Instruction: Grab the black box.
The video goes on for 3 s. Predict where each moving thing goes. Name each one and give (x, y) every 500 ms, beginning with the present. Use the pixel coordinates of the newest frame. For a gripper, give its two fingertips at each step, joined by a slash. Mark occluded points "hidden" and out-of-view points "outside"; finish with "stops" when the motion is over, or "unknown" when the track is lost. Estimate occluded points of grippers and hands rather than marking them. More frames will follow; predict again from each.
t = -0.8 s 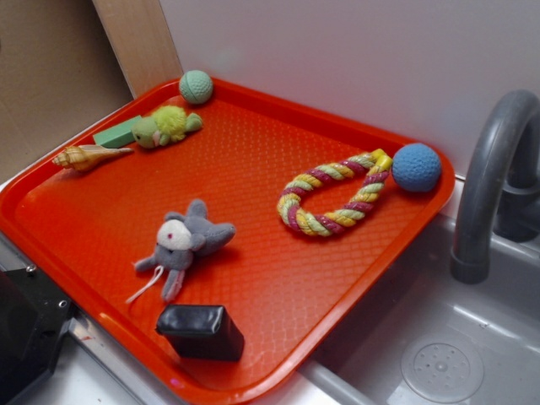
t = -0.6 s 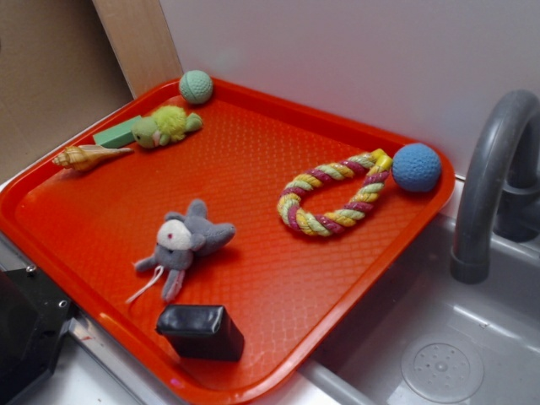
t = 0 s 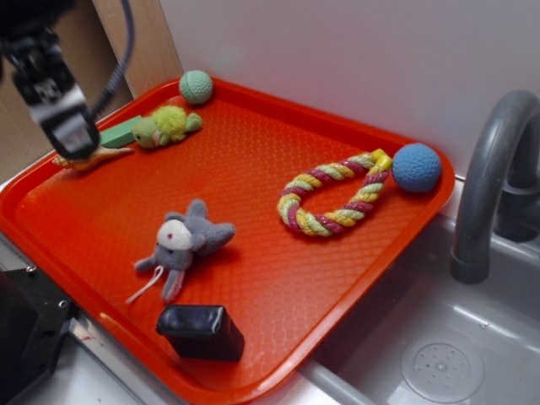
black box: (201, 332) (201, 333) (202, 335) (202, 337) (147, 240) (77, 119) (35, 46)
robot's right gripper: (68, 96)/(87, 134) (167, 200)/(165, 259) (219, 290)/(192, 363) (226, 325)/(207, 374) (186, 252)/(174, 299) (60, 44)/(72, 68) (10, 17)/(26, 38)

